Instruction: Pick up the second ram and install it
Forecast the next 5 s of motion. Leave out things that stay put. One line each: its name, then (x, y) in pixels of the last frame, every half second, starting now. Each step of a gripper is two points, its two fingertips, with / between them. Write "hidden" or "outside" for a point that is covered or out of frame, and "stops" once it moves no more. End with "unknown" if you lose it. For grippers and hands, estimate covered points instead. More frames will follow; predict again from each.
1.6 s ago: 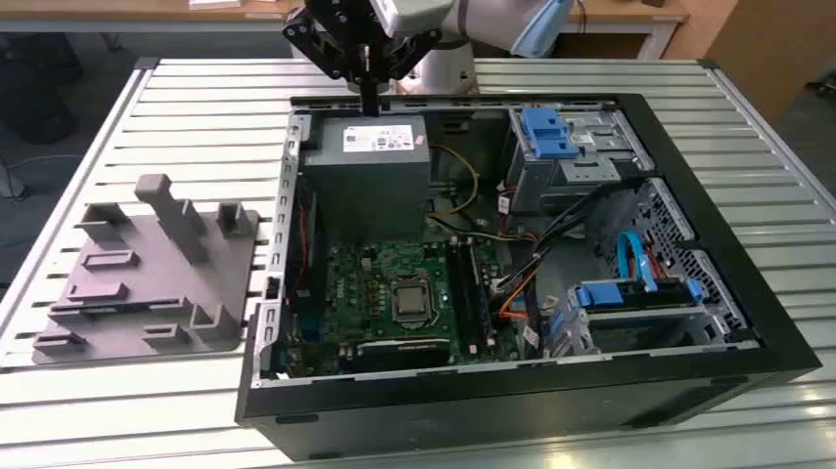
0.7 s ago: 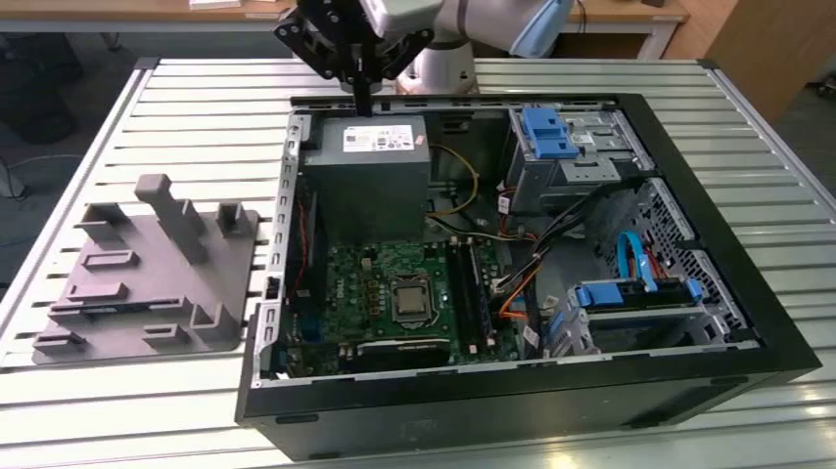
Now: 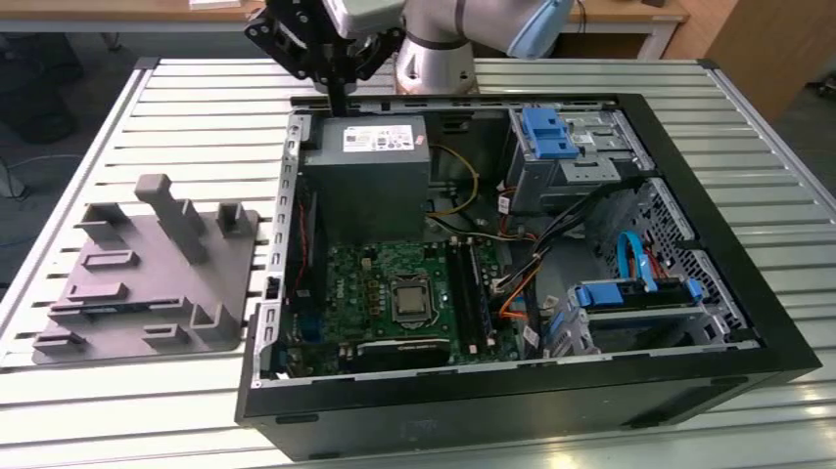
gripper: (347, 119)/(346, 119) (328, 120)/(328, 120) (309, 121)/(308, 121) (297, 121)/(296, 121) (287, 122)/(286, 122) (273, 122)/(273, 122) (260, 123)/(260, 123) (244, 124)/(244, 124) (230, 127)/(230, 127) (218, 130)/(218, 130) (205, 132)/(205, 132)

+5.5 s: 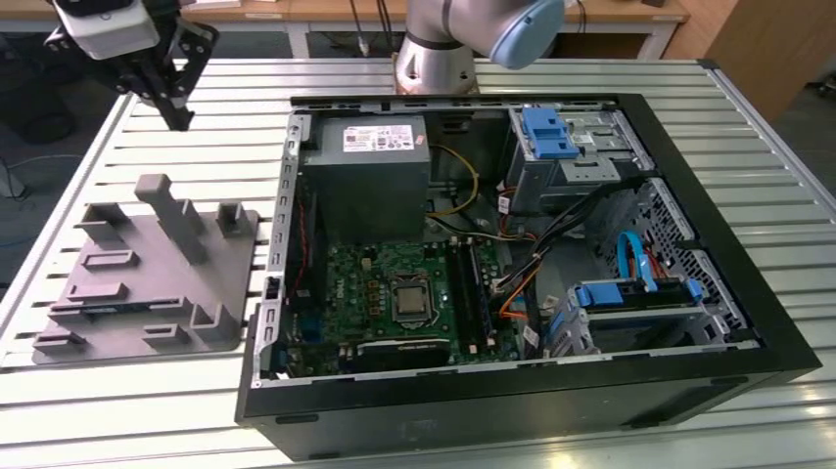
gripper: (190, 134)/(190, 134) (176, 136)/(176, 136) (163, 138)/(162, 138) (146, 139)/(146, 139) (128, 142)/(128, 142) (110, 146)/(110, 146) (106, 157)/(106, 157) (99, 175)/(98, 175) (97, 189)/(97, 189) (97, 197)/(97, 197) (96, 202)/(96, 202)

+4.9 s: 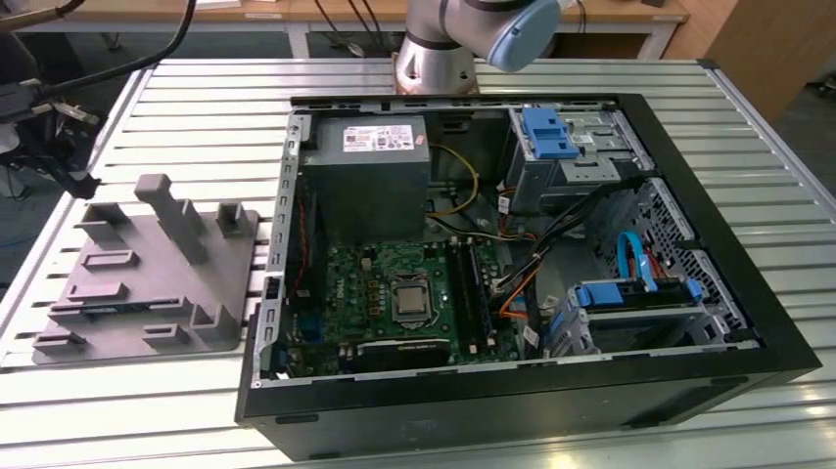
gripper: (96, 201)/(96, 201) (96, 207)/(96, 207) (94, 212)/(94, 212) (92, 216)/(92, 216) (91, 221)/(91, 221) (91, 225)/(91, 225) (91, 229)/(91, 229) (93, 234)/(92, 234) (96, 239)/(95, 239) (99, 243)/(99, 243) (104, 248)/(103, 248)

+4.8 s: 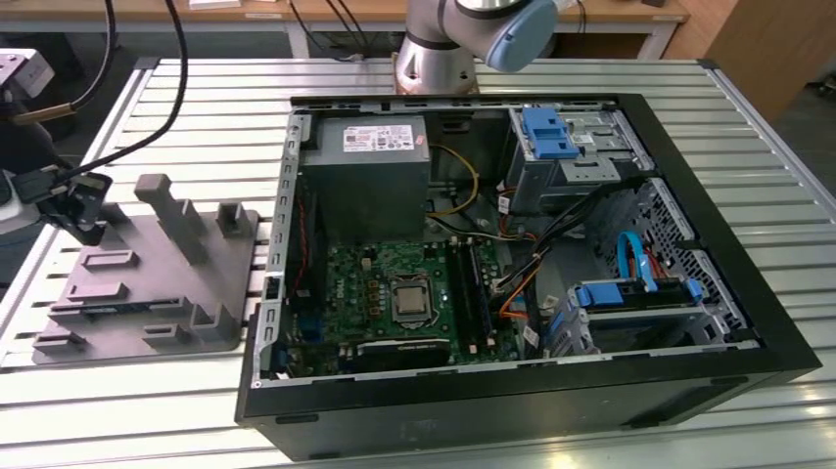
gripper: (102, 246)/(102, 246) (106, 250)/(106, 250) (110, 255)/(110, 255) (111, 262)/(111, 262) (111, 268)/(110, 268) (112, 274)/(112, 274) (120, 278)/(120, 278) (121, 288)/(120, 288) (120, 299)/(119, 299) stops

